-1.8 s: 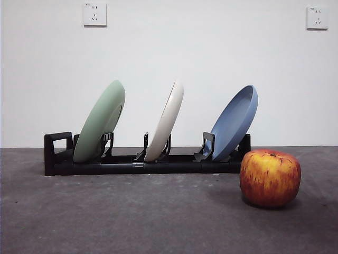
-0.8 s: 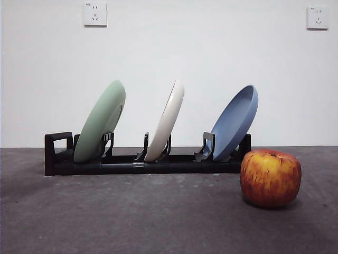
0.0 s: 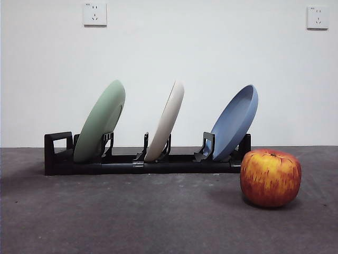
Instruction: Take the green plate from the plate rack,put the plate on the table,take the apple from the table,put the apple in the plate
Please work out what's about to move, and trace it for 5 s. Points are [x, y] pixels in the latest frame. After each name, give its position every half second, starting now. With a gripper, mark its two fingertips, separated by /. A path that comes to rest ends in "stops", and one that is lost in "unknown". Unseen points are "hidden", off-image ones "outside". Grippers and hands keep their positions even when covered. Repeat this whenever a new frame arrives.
green plate: [99, 122] [99, 122] [99, 122] [99, 122] [99, 122] [100, 121] [101, 109] [104, 44] [104, 1] hidden [75, 131]
left gripper: outside outside outside [86, 44]/[118, 33] [99, 80]/[132, 70] [108, 86]/[128, 80] [119, 73]/[123, 72] [128, 31]/[131, 30] outside outside [120, 112]/[125, 116]

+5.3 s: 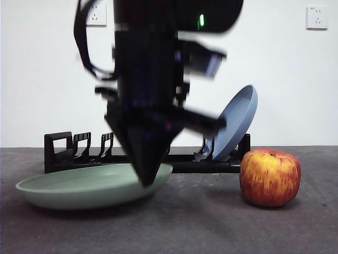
red-yellow apple: [270, 178] [270, 178] [270, 178] [270, 178] [270, 178] [270, 178] [271, 178] [260, 155] [199, 72] [113, 66] [109, 134]
left gripper: [142, 183]/[147, 187] [135, 193]/[151, 210] [133, 114]/[158, 117] outside outside outside outside outside outside outside outside
right gripper: outside outside outside [283, 0]/[330, 12] [266, 46]/[323, 73] [245, 112]/[306, 122] [240, 165]/[300, 165] [239, 155]/[287, 154] [178, 63]/[224, 81] [91, 58]/[135, 79] [88, 133]/[132, 138]

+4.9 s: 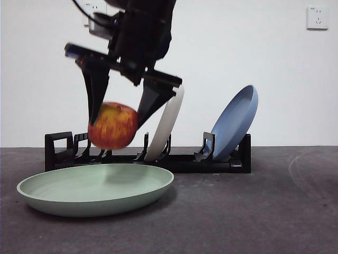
red-yellow apple: [112, 126] [97, 164] [96, 169] stops
right gripper: [92, 125]/[135, 131] [74, 166]/[121, 165] [71, 171]/[123, 170] [67, 170]/[129, 169] [79, 105]/[140, 114] outside outside outside outside outside outside

